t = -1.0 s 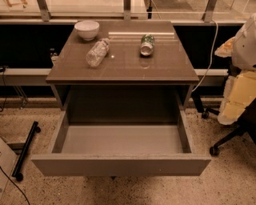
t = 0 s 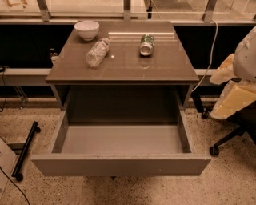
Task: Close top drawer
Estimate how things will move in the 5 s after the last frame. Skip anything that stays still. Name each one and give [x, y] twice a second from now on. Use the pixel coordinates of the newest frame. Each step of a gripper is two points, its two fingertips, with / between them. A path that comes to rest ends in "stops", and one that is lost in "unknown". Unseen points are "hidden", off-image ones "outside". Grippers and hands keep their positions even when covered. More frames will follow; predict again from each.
gray drawer: [122, 131] [122, 131] [122, 131] [122, 131] [122, 131] [122, 131] [122, 131] [122, 131] [122, 131] [122, 125] [123, 116]
gripper with yellow fingers: [211, 80]/[212, 116] [207, 101]/[208, 121] [203, 121]/[204, 126] [201, 125]/[202, 130] [195, 135]/[196, 139] [187, 152]/[188, 157] [183, 162]/[184, 167] [181, 165]/[182, 170] [178, 163]/[178, 168] [175, 157]/[175, 161] [173, 151]/[174, 155]

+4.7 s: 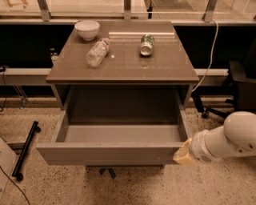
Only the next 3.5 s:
gray drawer: [122, 123] [123, 113] [123, 103] [123, 101] [123, 95] [123, 92] stops
gripper with yellow fingers: [174, 155]/[174, 159] [173, 149]/[173, 152] [172, 142]/[173, 146] [166, 133]/[166, 137] [159, 123]/[159, 126] [153, 113]/[153, 116] [152, 111]/[152, 113] [152, 111]/[152, 113]

